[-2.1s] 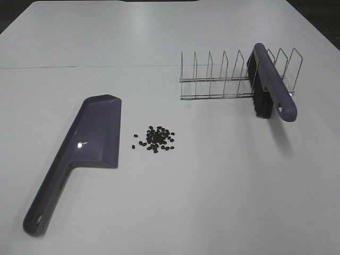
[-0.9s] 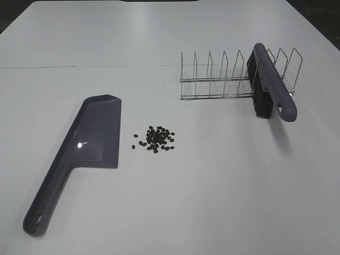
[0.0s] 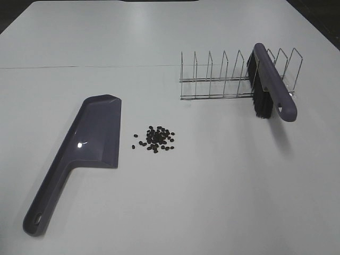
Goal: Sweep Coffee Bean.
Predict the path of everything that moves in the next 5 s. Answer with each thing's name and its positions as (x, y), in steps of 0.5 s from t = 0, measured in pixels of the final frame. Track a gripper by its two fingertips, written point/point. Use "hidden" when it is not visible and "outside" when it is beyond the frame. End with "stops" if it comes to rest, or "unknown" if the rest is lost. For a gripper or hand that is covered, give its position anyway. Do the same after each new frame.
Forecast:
dark purple dustpan: (79, 153) (79, 153) (79, 153) (79, 153) (76, 153) (73, 153) (68, 152) (64, 151) stops
left gripper: outside outside outside (1, 189)/(54, 186) (8, 191)/(53, 189) (19, 193)/(51, 193) (22, 191)/(46, 193) (20, 188)/(39, 192) (14, 185)/(33, 189) stops
right gripper: outside outside outside outside outside outside outside outside outside (302, 43)/(339, 43) (274, 51)/(313, 51)

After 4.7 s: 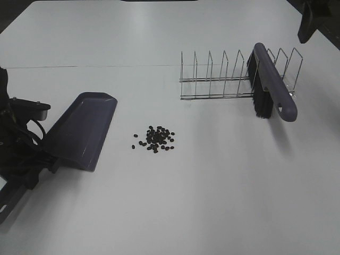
dark purple dustpan: (62, 151) (62, 151) (62, 151) (62, 151) (62, 151) (62, 150) (65, 143) (72, 140) (81, 141) (79, 140) (92, 145)
purple brush with black bristles: (269, 83) (269, 83) (269, 83) (269, 83) (269, 83) (273, 84) (288, 62) (298, 67) (298, 98) (276, 120) (246, 135)
left gripper: (13, 184)/(31, 189) (13, 184)/(32, 189) (13, 184)/(32, 189) (13, 184)/(32, 189) (14, 184)/(33, 189) (15, 184)/(33, 188) (17, 175)/(34, 179) (22, 170)/(39, 175) (30, 169)/(47, 176) (29, 165)/(44, 173) (41, 172)/(56, 180)
right gripper: (302, 43)/(339, 43) (260, 55)/(300, 55) (255, 64)/(289, 64) (253, 73)/(279, 73) (255, 74)/(278, 74) (261, 77)/(279, 75) (275, 56)/(293, 52) (283, 61)/(303, 57) (281, 91)/(302, 87) (256, 114)/(273, 109) (226, 129)/(242, 123)

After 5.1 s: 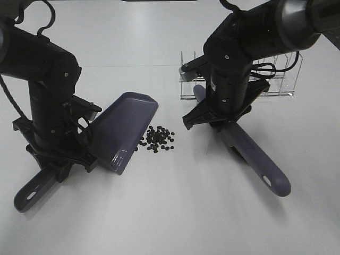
dark purple dustpan: (97, 146) (99, 149) (100, 150) (101, 150) (101, 149) (100, 148) (95, 145) (91, 142) (88, 139) (89, 131) (89, 124)
purple brush with black bristles: (237, 139) (202, 145) (164, 146) (142, 135) (150, 110) (165, 81) (217, 75) (274, 96) (299, 108) (292, 115) (279, 114)
dark coffee beans: (156, 139) (156, 139) (149, 142) hidden hidden (108, 140) (101, 136) (97, 132) (95, 129) (96, 122) (97, 116)
left gripper: (46, 175)/(61, 182) (48, 178)/(63, 186) (49, 181)/(65, 189) (50, 182)/(66, 189) (52, 181)/(68, 188) (53, 180)/(71, 187) (51, 181)/(70, 186) (53, 181)/(73, 185) (49, 176)/(70, 180) (49, 167)/(70, 171) (50, 161)/(71, 164)
right gripper: (218, 132)/(233, 126) (179, 137)/(198, 132) (145, 133)/(166, 130) (129, 123)/(150, 119) (137, 101)/(157, 96) (150, 77)/(169, 70) (194, 71)/(214, 63) (253, 94)/(273, 86) (283, 105)/(303, 98) (276, 110)/(296, 103) (263, 107)/(281, 101)

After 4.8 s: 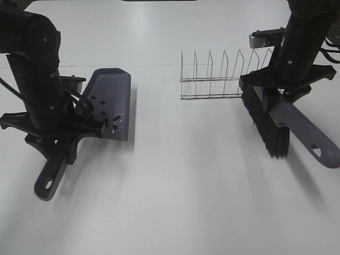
dark purple dustpan: (89, 124) (90, 125) (90, 125) (90, 125) (90, 126) (90, 126) (90, 126) (91, 127) (95, 128) (105, 129) (110, 130)
purple brush with black bristles: (283, 120) (272, 107) (262, 94) (261, 90) (262, 81) (262, 80) (263, 79) (260, 86) stops
dark coffee beans: (97, 116) (97, 116) (97, 117) (97, 118) (97, 118) (97, 119) (97, 119) (99, 120) (104, 122) (112, 125) (115, 126)
left gripper: (50, 161)/(71, 164) (50, 161)/(71, 164) (51, 161)/(72, 164) (51, 161)/(72, 164) (51, 161)/(72, 164) (51, 161)/(72, 164) (51, 161)/(72, 164) (52, 161)/(73, 164) (58, 162)/(80, 165) (69, 163)/(91, 165) (76, 163)/(97, 165)
right gripper: (267, 112)/(285, 106) (258, 100)/(276, 95) (250, 89)/(268, 84) (250, 85)/(268, 81) (251, 77)/(269, 72) (251, 76)/(270, 71) (252, 74)/(273, 70) (249, 67)/(284, 65) (252, 47)/(292, 43) (259, 28)/(301, 25) (282, 44)/(325, 41)

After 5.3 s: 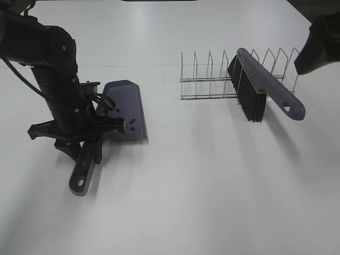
dark coffee beans: (115, 125) (112, 133) stops
left gripper: (76, 162)/(98, 164) (72, 165)/(106, 163) (50, 140)/(89, 140) (24, 109)/(67, 112) (0, 140)/(1, 141) outside outside outside outside outside outside
right gripper: (299, 74)/(339, 72) (333, 121)/(339, 121) outside outside outside outside outside outside outside outside outside

